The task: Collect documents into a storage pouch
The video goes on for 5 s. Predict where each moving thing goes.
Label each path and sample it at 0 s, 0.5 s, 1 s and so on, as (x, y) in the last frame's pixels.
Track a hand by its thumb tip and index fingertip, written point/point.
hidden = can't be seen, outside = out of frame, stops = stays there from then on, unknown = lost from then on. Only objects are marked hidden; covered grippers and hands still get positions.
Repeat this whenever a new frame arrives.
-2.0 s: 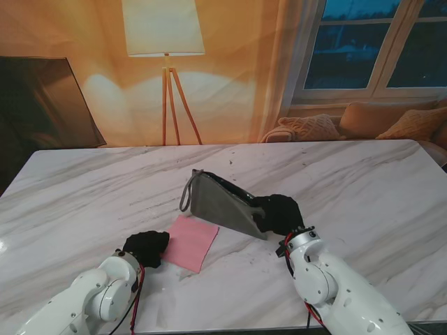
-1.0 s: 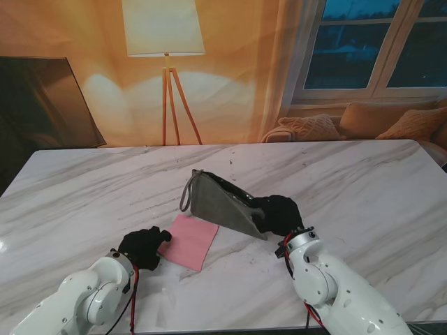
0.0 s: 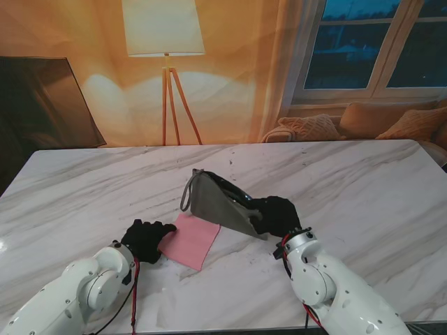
pink and blue paper sheets: (189, 241) (190, 239) (191, 238) (189, 235) (182, 230) (176, 225) (178, 207) (185, 181) (191, 168) (197, 164) (201, 163)
left robot hand: (159, 251)/(175, 229) (162, 245)/(173, 234) (164, 242)/(171, 239) (162, 238)/(167, 235) (158, 232)/(164, 226) (154, 220)/(160, 214) (156, 197)/(162, 190) (163, 167)/(170, 160) (171, 153)/(178, 146) (179, 148)/(186, 142) (186, 147)/(194, 142)
right robot hand: (251, 218)/(246, 204) (251, 218)/(245, 204) (251, 218)/(245, 204) (250, 218)/(245, 204) (250, 219)/(244, 205) (248, 221)/(243, 206) (246, 223)/(240, 208) (244, 225)/(237, 210) (242, 226)/(235, 211) stops

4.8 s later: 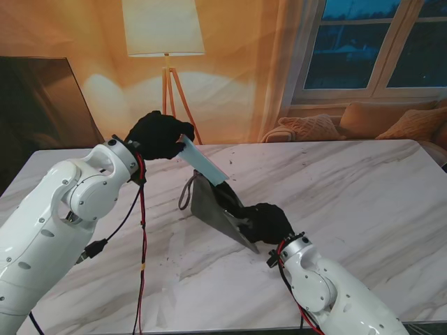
pink and blue paper sheets: (200, 161) (202, 167) (207, 174) (212, 177) (216, 180) (218, 189) (217, 194) (216, 194) (215, 188) (217, 186) (219, 186)
left robot hand: (184, 145)/(191, 140) (189, 150)/(198, 145) (198, 156)/(206, 151) (207, 162)/(214, 155) (212, 168)/(220, 160) (217, 179)/(222, 172) (210, 185)/(219, 173) (203, 184)/(214, 168) (200, 177)/(207, 159) (201, 177)/(210, 160) (203, 178)/(213, 162)

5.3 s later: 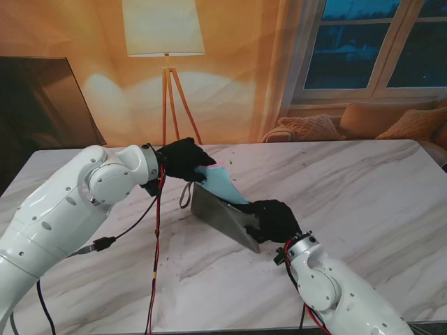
pink and blue paper sheets: (221, 186) (220, 186) (221, 186) (220, 186) (218, 187) (217, 187) (217, 189) (221, 192) (224, 191) (226, 193) (226, 196)
left robot hand: (205, 179)/(215, 163) (203, 179)/(213, 163) (206, 181)/(216, 165) (204, 183)/(214, 165) (201, 183)/(211, 166) (200, 183)/(211, 166) (200, 182)/(211, 166) (205, 184)/(218, 170) (213, 183)/(226, 170) (219, 184)/(232, 172) (219, 191)/(233, 179)
right robot hand: (247, 228)/(233, 206) (248, 225)/(235, 204) (248, 224)/(236, 203) (248, 225)/(236, 205) (249, 223)/(240, 203) (251, 221)/(244, 199) (251, 221)/(246, 197) (249, 226)/(244, 201) stops

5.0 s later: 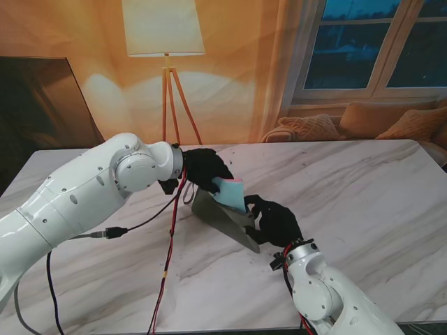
left robot hand: (219, 191)/(233, 179) (221, 192)/(234, 181) (219, 193)/(234, 183) (219, 193)/(233, 181) (218, 193)/(232, 182) (216, 195)/(230, 184) (213, 197)/(227, 185) (212, 198)/(226, 186) (214, 197)/(228, 185) (217, 185)/(229, 177) (214, 183)/(222, 175)
right robot hand: (246, 229)/(245, 202) (245, 229)/(247, 202) (243, 228)/(248, 202) (244, 227)/(246, 208) (248, 226)/(247, 209) stops

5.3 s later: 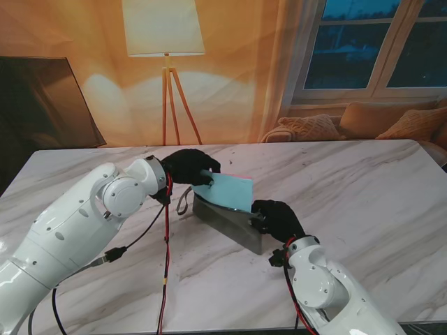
left robot hand: (212, 181)/(218, 174) (216, 176)/(223, 169) (218, 174)/(226, 168) (211, 177)/(219, 175) (212, 175)/(220, 175) (217, 170)/(224, 173) (216, 175)/(224, 177) (215, 183)/(222, 178) (213, 185)/(221, 181) (211, 187)/(219, 184) (211, 188)/(218, 188)
right robot hand: (251, 221)/(251, 209) (250, 222)/(253, 209) (251, 222)/(254, 209) (251, 222)/(254, 209) (256, 221)/(257, 209) (258, 220)/(258, 208) (256, 223)/(257, 210) (257, 223)/(257, 210) (258, 223)/(257, 210) stops

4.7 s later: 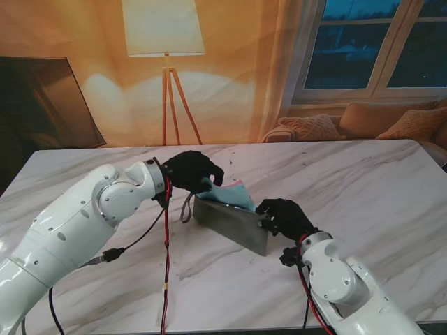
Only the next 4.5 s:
pink and blue paper sheets: (226, 199) (226, 201) (225, 205) (224, 203) (216, 204) (220, 204) (221, 207) (220, 207) (222, 207) (224, 205)
left robot hand: (210, 187)/(218, 186) (211, 190)/(218, 190) (210, 195)/(218, 195) (216, 198)/(226, 188) (214, 202)/(225, 190) (220, 201)/(232, 189) (220, 207)/(231, 197) (219, 210)/(229, 197) (221, 209)/(233, 194) (224, 206)/(237, 192)

